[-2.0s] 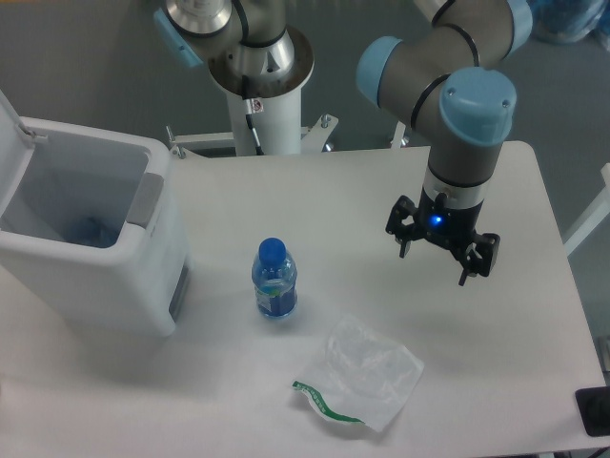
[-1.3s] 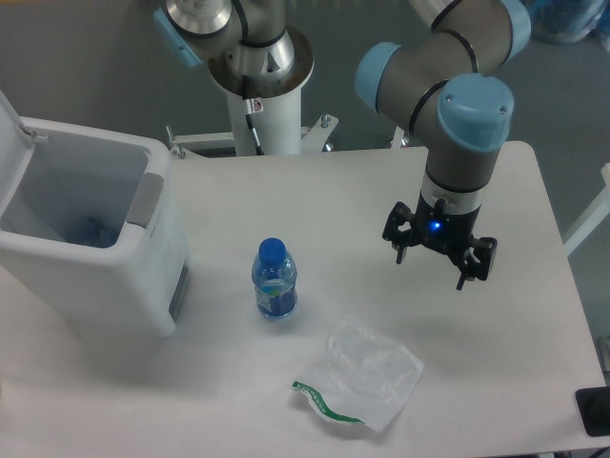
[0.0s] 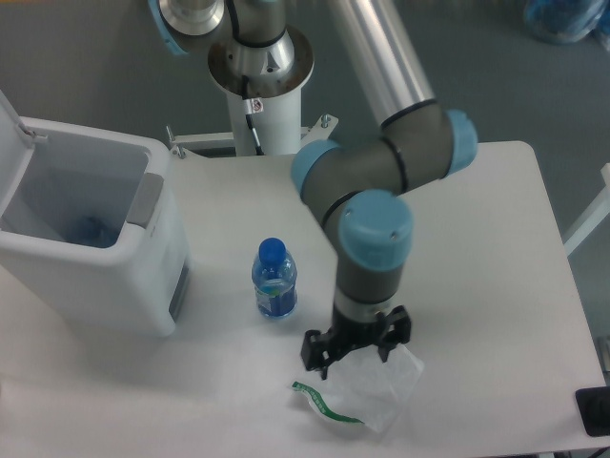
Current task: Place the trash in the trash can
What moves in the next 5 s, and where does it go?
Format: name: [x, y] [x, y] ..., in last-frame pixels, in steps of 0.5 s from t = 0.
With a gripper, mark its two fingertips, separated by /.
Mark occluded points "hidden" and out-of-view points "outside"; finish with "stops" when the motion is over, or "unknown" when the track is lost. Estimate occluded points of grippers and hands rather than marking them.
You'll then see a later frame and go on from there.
white plastic bag with green stripe: [362, 375] [362, 375] [362, 375] [368, 385] [367, 400] [342, 429] [295, 403] [215, 348] [134, 258] [81, 205] [69, 192]
gripper: [382, 356]/[327, 374] [337, 379]/[284, 399] [334, 380]/[284, 402] [319, 388]/[300, 397] [314, 388]/[308, 391] [330, 388]/[323, 391] [275, 338]/[266, 341] [199, 264]/[190, 263] [135, 158]/[126, 156] [95, 120]/[88, 116] [56, 99]/[49, 94]

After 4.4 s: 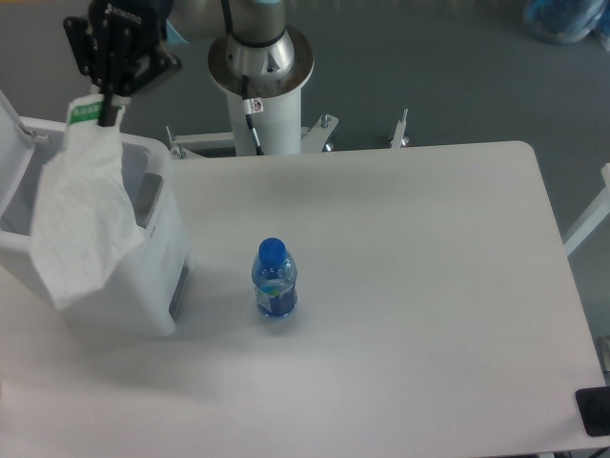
white plastic bag with green stripe: [84, 208] [72, 195] [60, 181] [59, 174] [72, 174] [76, 214] stops
gripper: [111, 126]/[104, 123] [54, 98]/[47, 93] [69, 110]/[63, 105] [120, 129]/[111, 122] [135, 130]/[122, 121] [157, 138]/[110, 105] [234, 148]/[171, 117] [321, 204]/[258, 180] [357, 248]/[298, 230] [326, 267]/[270, 250] [294, 255]/[239, 237]

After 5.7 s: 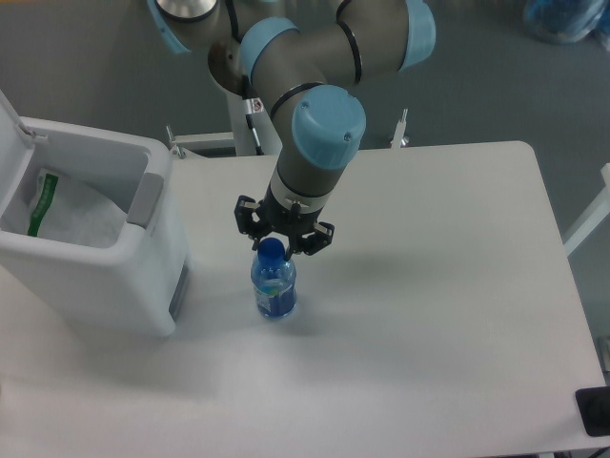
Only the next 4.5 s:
blue plastic water bottle: [274, 280] [274, 283] [266, 285] [196, 230] [127, 175] [78, 135] [89, 152] [105, 187] [82, 210] [95, 227]
gripper: [288, 255]/[255, 245] [282, 255]/[264, 249] [277, 240]/[255, 234] [248, 174]/[222, 165] [158, 103]/[132, 90] [95, 59]/[70, 44] [100, 79]/[77, 64] [138, 116]/[71, 75] [156, 143]/[89, 105] [288, 195]/[219, 173]

